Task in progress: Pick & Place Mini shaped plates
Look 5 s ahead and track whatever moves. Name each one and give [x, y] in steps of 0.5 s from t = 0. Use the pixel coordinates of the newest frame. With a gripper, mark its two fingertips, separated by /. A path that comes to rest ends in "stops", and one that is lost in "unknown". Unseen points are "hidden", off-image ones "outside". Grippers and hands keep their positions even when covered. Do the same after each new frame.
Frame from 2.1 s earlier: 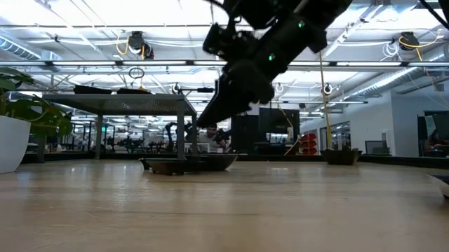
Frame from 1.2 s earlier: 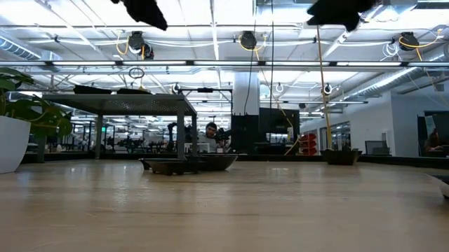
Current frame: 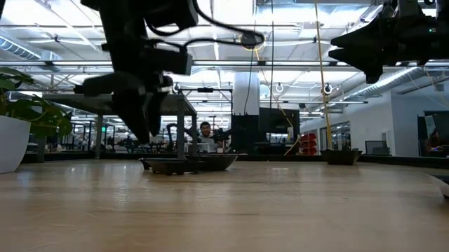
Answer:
small black square plate: [159, 164] [159, 164] [162, 160] [177, 115] [188, 55] [170, 58] [168, 79] hidden hidden hidden hidden
robot's left gripper: [157, 136]/[147, 142] [157, 155]/[148, 164] [156, 161]/[156, 161] [168, 116]/[168, 116] [189, 25]/[189, 25] [170, 52]/[170, 52] [168, 75]/[168, 76] [166, 81]/[166, 81] [168, 87]/[168, 87] [167, 85]/[168, 85] [180, 62]/[185, 65]

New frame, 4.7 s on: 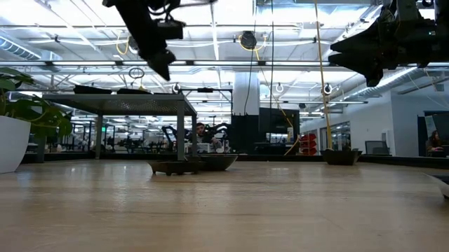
shallow dark footed plate: [176, 167] [176, 167] [176, 167] [176, 167] [176, 167] [187, 152] [200, 133] [198, 69] [174, 67] [163, 82] [166, 91]
robot's left gripper: [169, 78]/[171, 81] [189, 60]/[194, 60] [186, 84]/[193, 79] [164, 148]/[174, 148] [160, 159]/[170, 162] [166, 171]/[171, 172] [188, 126]/[188, 125] [189, 52]/[189, 52] [168, 70]/[168, 69] [156, 81]/[157, 80] [161, 88]/[162, 88]
robot's right gripper: [333, 42]/[331, 52] [333, 42]/[331, 53] [356, 19]/[344, 33] [356, 20]/[344, 34] [356, 20]/[344, 34] [356, 22]/[344, 36] [356, 22]/[344, 36] [356, 25]/[344, 39] stops

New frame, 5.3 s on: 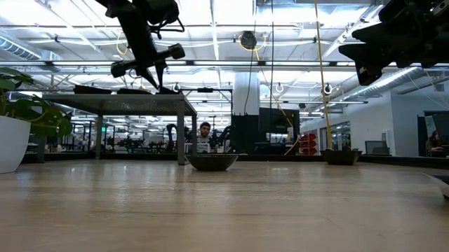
black bowl-shaped dish: [211, 162] [211, 162] [211, 162] [211, 162] [211, 162] [211, 162] [215, 159] [225, 128] [190, 57] [137, 64] [133, 74]
robot's left gripper: [160, 89]/[163, 88] [164, 64]/[176, 59] [192, 71]/[202, 64] [187, 110]/[200, 104] [176, 147]/[194, 143] [178, 169]/[198, 167] [191, 168]/[198, 166] [217, 120]/[217, 120] [177, 53]/[177, 53] [124, 62]/[124, 62] [123, 71]/[124, 71]

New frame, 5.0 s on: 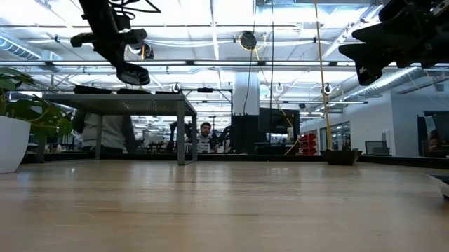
black bowl-shaped dish: [133, 74] [140, 81] [135, 87] [134, 91] stops
robot's left gripper: [123, 71]/[124, 71] [129, 79]/[130, 79] [125, 79]/[131, 79] [129, 64]/[142, 61] [162, 41]/[168, 33] [172, 23]/[176, 13] [176, 9]/outside outside outside outside outside
robot's right gripper: [356, 27]/[344, 40] [356, 27]/[344, 40] [356, 27]/[344, 40] [356, 27]/[344, 40] [356, 27]/[344, 40] [356, 27]/[344, 40] outside/[346, 8] outside outside [336, 53]/[333, 70] [401, 60]/[370, 79]

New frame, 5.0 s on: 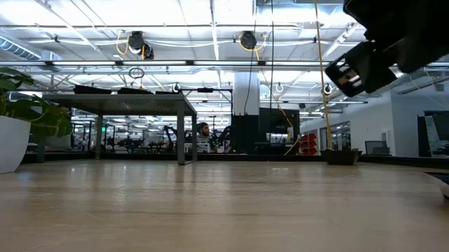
dark star-shaped plate: [445, 185] [445, 185] [435, 190] [262, 136] [171, 142] [188, 163] [190, 164] [190, 164] [190, 164] [190, 164] [194, 164]
robot's left gripper: outside outside outside outside outside outside outside [178, 49]/[175, 47] [187, 115]/[178, 121] [185, 151]/[174, 157] [194, 154]/[183, 162]
robot's right gripper: [401, 60]/[370, 79] outside/[403, 160] [412, 198]/[402, 196] [250, 110]/[250, 110] [181, 134]/[181, 134] [198, 154]/[198, 154] [194, 118]/[200, 127] [255, 38]/[256, 48] [299, 24]/[298, 32] [311, 45]/[310, 54] [323, 48]/[321, 56]

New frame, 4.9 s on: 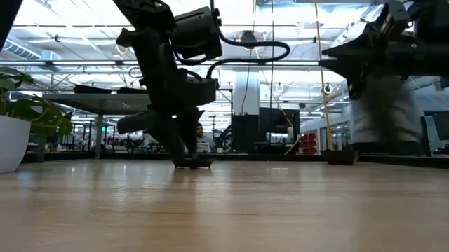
dark star-shaped plate: [194, 164] [196, 163] [196, 163] [197, 146] [182, 61] [169, 62] [168, 79] [168, 83] [167, 91] stops
robot's left gripper: [194, 154]/[183, 162] [193, 156]/[182, 163] [190, 164]/[182, 168] [189, 150]/[189, 150] [189, 49]/[189, 49] [171, 65]/[171, 65] [176, 77]/[176, 77] [168, 84]/[169, 84] [165, 85]/[167, 86] [175, 69]/[178, 70] [188, 46]/[190, 45]

